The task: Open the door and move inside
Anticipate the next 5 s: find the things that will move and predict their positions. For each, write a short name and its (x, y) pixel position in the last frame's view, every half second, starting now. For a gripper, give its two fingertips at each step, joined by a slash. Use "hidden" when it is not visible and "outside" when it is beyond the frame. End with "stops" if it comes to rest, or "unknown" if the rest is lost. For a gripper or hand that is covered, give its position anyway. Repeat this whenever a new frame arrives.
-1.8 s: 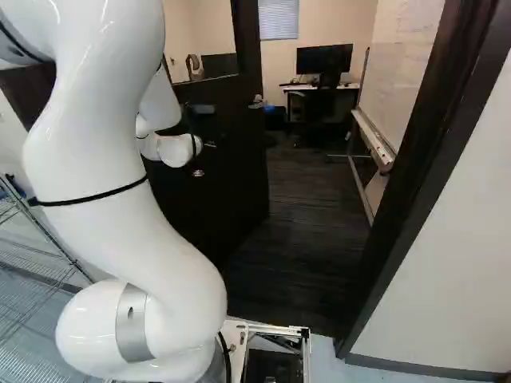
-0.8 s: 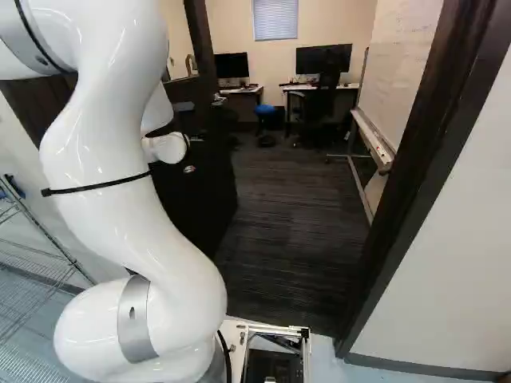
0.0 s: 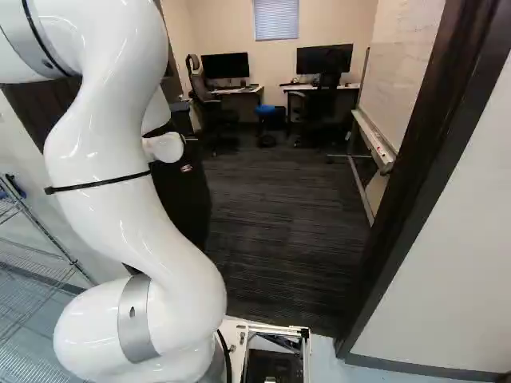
black two-finger gripper: (163, 131)/(199, 130) (169, 131)/(205, 130) (180, 130)/(216, 129) (191, 129)/(227, 128) (202, 130)/(238, 129) (211, 132)/(248, 132) (215, 133)/(254, 133) (218, 135)/(259, 135) (220, 139)/(262, 139) (214, 151)/(260, 151) (207, 163)/(259, 163)

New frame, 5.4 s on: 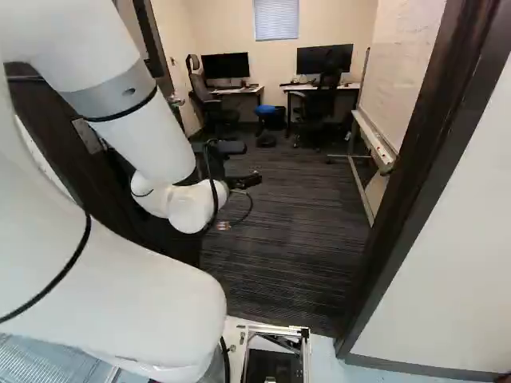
dark wooden door with window: (141, 120) (141, 120) (138, 123) (133, 128) (122, 137) (108, 149) (91, 161) (77, 176) (69, 189) (63, 200) (58, 213)

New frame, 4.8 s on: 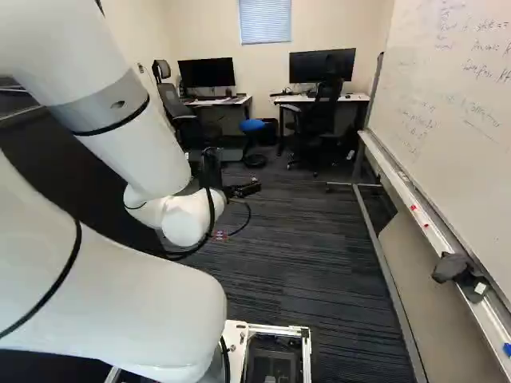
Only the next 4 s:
dark wooden door with window: (61, 207) (54, 223) (46, 247) (40, 281) (34, 315) (29, 351) (24, 367) (16, 372) hidden

